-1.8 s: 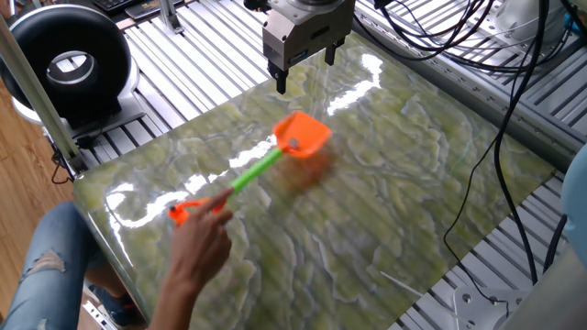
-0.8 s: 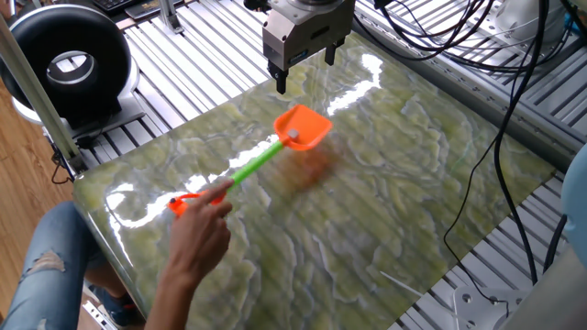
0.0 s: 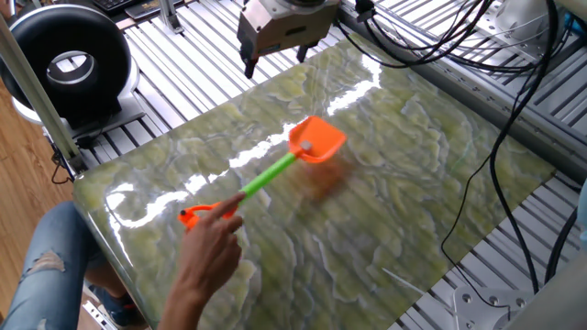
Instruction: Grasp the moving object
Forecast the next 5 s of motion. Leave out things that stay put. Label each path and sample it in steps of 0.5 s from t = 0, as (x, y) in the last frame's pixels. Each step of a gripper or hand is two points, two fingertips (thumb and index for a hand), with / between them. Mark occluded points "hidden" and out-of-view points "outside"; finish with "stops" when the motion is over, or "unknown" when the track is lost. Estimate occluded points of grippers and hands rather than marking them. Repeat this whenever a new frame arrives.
small grey cube: (306, 146) (308, 140) (301, 127) (315, 132) (322, 141) (294, 141) (277, 143) (290, 151) (299, 149) (300, 139) (303, 135)
orange toy shovel with green shaft: (273, 170) (275, 163) (270, 149) (283, 153) (289, 162) (262, 164) (245, 167) (256, 177) (266, 173) (268, 161) (270, 157)
human hand: (193, 225)/(244, 194) (196, 216)/(247, 185) (193, 201)/(242, 171) (205, 204)/(255, 174) (208, 214)/(260, 184) (184, 217)/(234, 185) (169, 221)/(218, 189) (177, 233)/(229, 200) (185, 229)/(237, 197) (189, 214)/(239, 184) (191, 209)/(242, 178)
gripper: (273, 69)/(277, 68) (272, 67)/(275, 66) (278, 67)/(281, 66) (291, 68)/(294, 67) (295, 80)/(298, 79) (304, 85)/(307, 83) (303, 87)/(306, 86) (304, 89)/(307, 88) (310, 91)/(313, 89) (310, 96)/(313, 94) (305, 88)/(307, 86)

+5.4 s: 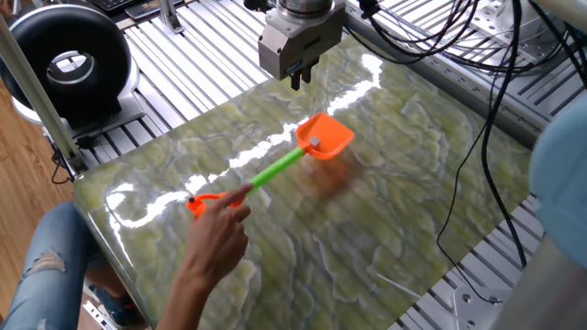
small grey cube: (315, 142) (304, 147) (287, 150) (303, 159) (298, 147) (300, 144) (306, 149) (304, 152) (305, 152) (318, 154) (322, 145)
orange toy shovel with green shaft: (281, 164) (271, 171) (254, 176) (269, 182) (265, 169) (267, 165) (273, 171) (271, 176) (272, 176) (283, 177) (285, 167)
human hand: (199, 215)/(252, 185) (190, 225)/(242, 192) (174, 234)/(227, 199) (188, 239)/(240, 206) (186, 223)/(237, 192) (189, 217)/(240, 187) (194, 223)/(246, 193) (191, 228)/(243, 197) (193, 228)/(245, 196) (200, 228)/(253, 197) (197, 218)/(252, 188)
gripper: (297, 88)/(306, 82) (294, 99)/(302, 94) (287, 115)/(294, 110) (275, 134)/(290, 123) (284, 143)/(298, 132) (287, 138)/(301, 126) (293, 129)/(307, 117) (298, 138)/(311, 127) (292, 141)/(306, 130) (295, 144)/(309, 133) (302, 144)/(316, 132)

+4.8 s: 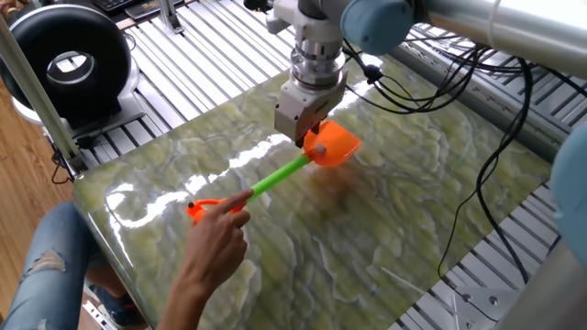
small grey cube: (320, 149) (325, 138) (322, 148) (310, 140) (310, 145) (322, 148) (325, 144) (318, 146) (317, 149) (315, 145) (311, 144)
orange toy shovel with green shaft: (284, 171) (285, 161) (273, 167) (262, 159) (262, 164) (274, 165) (276, 162) (271, 164) (270, 167) (267, 163) (263, 160)
human hand: (199, 221)/(252, 192) (194, 214)/(250, 183) (191, 218)/(244, 188) (182, 212)/(233, 181) (183, 214)/(235, 184) (191, 218)/(244, 186) (192, 214)/(246, 183) (189, 215)/(242, 184) (188, 217)/(241, 187) (187, 213)/(240, 183) (184, 210)/(237, 181)
gripper: (299, 144)/(312, 133) (304, 139)/(317, 128) (304, 128)/(318, 118) (304, 125)/(318, 115) (297, 127)/(311, 116) (291, 134)/(305, 123) (293, 130)/(307, 119) (300, 127)/(314, 116) (302, 140)/(316, 128) (299, 145)/(313, 133) (304, 150)/(311, 144)

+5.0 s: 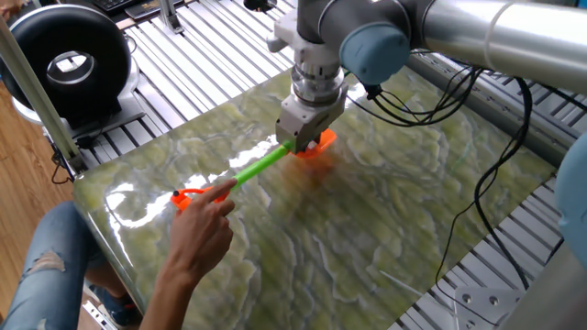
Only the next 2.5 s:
small grey cube: (311, 144) (308, 142) (310, 111) (304, 83) (281, 66) (271, 63)
orange toy shovel with green shaft: (263, 160) (260, 160) (258, 160) (256, 160) (240, 155) (273, 170)
human hand: (184, 210)/(237, 181) (182, 210)/(234, 180) (179, 211)/(231, 180) (177, 212)/(228, 181) (165, 206)/(214, 175) (190, 222)/(243, 192)
gripper: (305, 151)/(312, 145) (302, 145)/(305, 143) (305, 120)/(307, 118) (302, 85)/(304, 84) (273, 67)/(276, 66) (267, 67)/(270, 65)

